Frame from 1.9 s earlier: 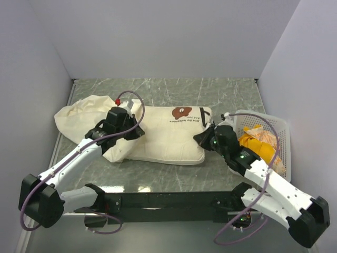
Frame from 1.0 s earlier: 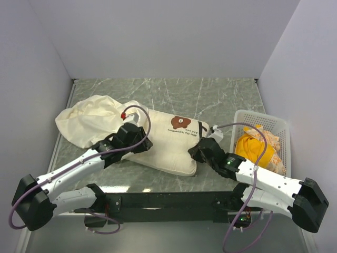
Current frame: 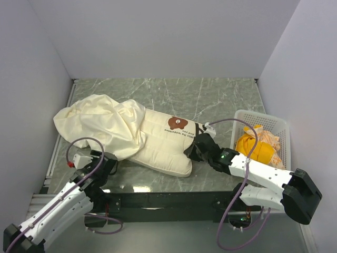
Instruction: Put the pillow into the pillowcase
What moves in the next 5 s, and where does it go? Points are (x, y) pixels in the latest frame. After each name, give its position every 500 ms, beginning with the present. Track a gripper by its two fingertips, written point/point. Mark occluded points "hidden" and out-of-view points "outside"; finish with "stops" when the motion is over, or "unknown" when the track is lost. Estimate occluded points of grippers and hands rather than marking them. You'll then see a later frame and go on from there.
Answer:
cream pillow with bear print: (157, 139) (160, 134) (162, 129) (160, 131) (156, 136) (165, 123) (172, 117) (181, 120) (176, 124) (169, 128) (171, 123)
cream satin pillowcase: (101, 125) (110, 120) (122, 113) (118, 116) (117, 117) (125, 114) (130, 118) (123, 127) (120, 123) (119, 116) (123, 130)
robot's left gripper: (105, 167)/(110, 154) (126, 149)/(126, 149) (168, 121)/(168, 121) (160, 115)/(160, 115) (165, 105)/(165, 105) (166, 96)/(166, 96) (165, 95)/(165, 95) (159, 94)/(159, 94) (158, 92)/(159, 92) (150, 67)/(165, 64) (137, 78)/(153, 75)
robot's right gripper: (185, 152)/(185, 152) (187, 151)/(187, 151) (188, 146)/(188, 146) (182, 137)/(192, 139) (174, 145)/(188, 145) (178, 116)/(194, 119) (168, 125)/(185, 120) (164, 139)/(178, 128) (173, 130)/(173, 130) (157, 113)/(157, 113) (154, 121)/(154, 121)

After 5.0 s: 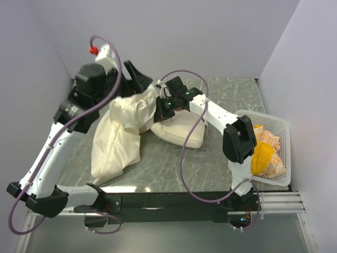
cream pillow with bear print: (172, 123) (177, 110) (181, 111) (182, 113) (183, 121) (177, 134) (163, 140) (158, 142) (158, 142) (158, 141) (162, 133)
cream satin pillowcase: (123, 131) (132, 121) (133, 121) (135, 120) (137, 113) (134, 105) (133, 109) (137, 108) (137, 108) (136, 107) (133, 106)
robot's left gripper: (137, 83)/(152, 79) (121, 142)/(136, 134) (113, 148)/(125, 135) (109, 147)/(120, 135) (109, 124)/(109, 124) (83, 72)/(83, 72) (123, 62)/(128, 60) (122, 88)/(138, 84) (132, 124)/(146, 121) (111, 126)/(116, 122) (104, 105)/(114, 97)
robot's right gripper: (155, 121)/(155, 121) (167, 112)/(167, 112) (170, 112)/(170, 112) (171, 111)/(171, 111) (173, 110)/(173, 110) (173, 122)/(173, 122) (168, 115)/(169, 116) (180, 108)/(191, 112) (164, 151)/(175, 150) (168, 159)/(179, 161) (187, 136)/(198, 141)

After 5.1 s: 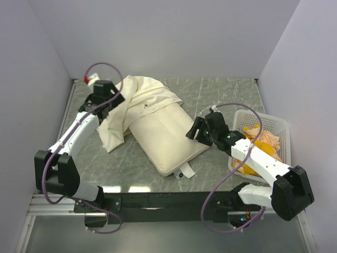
cream pillow with bear print: (162, 132) (162, 132) (162, 132) (162, 132) (165, 125) (174, 116) (171, 117) (171, 118) (165, 117) (157, 121) (154, 122)
cream satin pillowcase: (133, 105) (128, 106) (128, 106) (129, 107) (131, 108) (139, 119) (132, 121) (127, 132) (120, 129) (150, 135) (167, 138)
robot's left gripper: (109, 105)/(121, 97) (130, 119)/(147, 117) (135, 117)/(141, 117) (147, 118)/(147, 118) (163, 119)/(163, 119) (164, 95)/(164, 95) (163, 97)/(163, 97) (161, 94)/(161, 94) (166, 101)/(166, 101) (145, 121)/(145, 121) (141, 130)/(141, 130)
robot's right gripper: (187, 135)/(198, 139) (190, 142)/(201, 147) (186, 150)/(196, 156) (179, 148)/(189, 156) (185, 133)/(185, 133) (192, 111)/(192, 111) (187, 119)/(187, 119) (183, 112)/(183, 112) (188, 101)/(188, 101) (147, 96)/(147, 96) (123, 112)/(137, 110)

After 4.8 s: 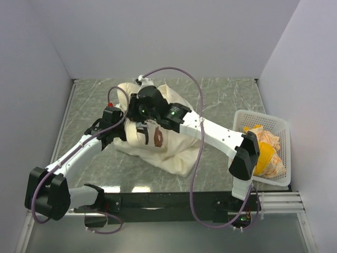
cream pillow with bear print: (153, 122) (155, 123) (156, 123) (155, 106) (153, 100) (156, 100) (161, 97) hidden hidden hidden hidden
cream satin pillowcase: (165, 138) (169, 138) (173, 138) (160, 137) (150, 129) (153, 112) (158, 93) (154, 91) (156, 91) (118, 70) (134, 85)
robot's left gripper: (141, 134)/(141, 134) (141, 131)/(141, 131) (141, 131)/(141, 131) (141, 115)/(141, 115) (139, 78)/(139, 78) (124, 51)/(124, 51) (100, 32)/(100, 32) (89, 16)/(89, 16) (100, 19)/(100, 19) outside (129, 49)/(129, 49)
robot's right gripper: (126, 114)/(129, 113) (147, 94)/(162, 93) (170, 107)/(182, 106) (177, 102)/(177, 102) (176, 81)/(176, 81) (181, 79)/(181, 79) (201, 57)/(201, 57) (217, 41)/(217, 41) (225, 26)/(225, 26) (183, 18)/(183, 18) (194, 87)/(194, 87)

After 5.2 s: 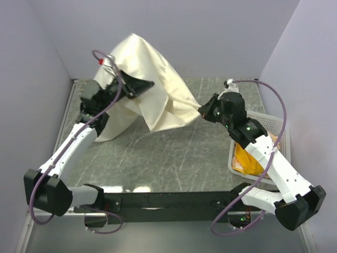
cream satin pillowcase: (141, 91) (160, 133) (164, 134) (163, 134) (148, 115) (144, 147) (144, 147) (152, 131) (160, 116) (158, 116) (155, 115)
robot's left gripper: (154, 83)/(154, 83) (160, 77)/(160, 77) (130, 117)/(140, 107) (119, 125)/(120, 123) (95, 94)/(95, 94) (85, 134)/(88, 121) (88, 127)/(96, 114) (95, 102)/(95, 102) (93, 126)/(99, 112) (95, 128)/(99, 116) (83, 115)/(83, 115)
robot's right gripper: (200, 109)/(200, 109) (207, 118)/(207, 118) (198, 130)/(208, 132) (194, 136)/(197, 137) (187, 95)/(187, 95) (182, 143)/(196, 143) (178, 135)/(190, 138) (189, 96)/(189, 96) (188, 121)/(201, 124) (179, 134)/(193, 136) (193, 139)/(207, 144)

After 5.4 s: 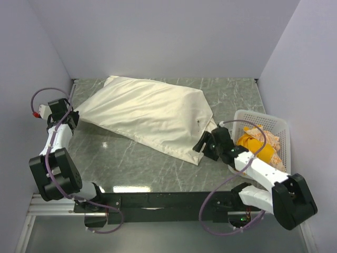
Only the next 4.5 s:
cream satin pillowcase: (153, 114) (153, 114) (153, 114) (153, 114) (153, 114) (149, 117) (144, 122) (146, 126) (150, 133) (142, 142)
robot's left gripper: (76, 117)/(76, 117) (76, 118)/(76, 118) (76, 118)/(76, 118) (76, 118)/(76, 118) (76, 116)/(76, 116) (69, 130)/(69, 130) (69, 107)/(76, 92) (120, 108)/(133, 102) (123, 108)/(123, 108) (129, 107)/(145, 104)
robot's right gripper: (193, 148)/(204, 154) (191, 162)/(198, 166) (194, 153)/(201, 157) (193, 155)/(200, 158) (195, 154)/(195, 154) (202, 159)/(202, 159) (198, 143)/(208, 148) (169, 119)/(182, 122) (170, 129)/(170, 129) (182, 140)/(196, 144)

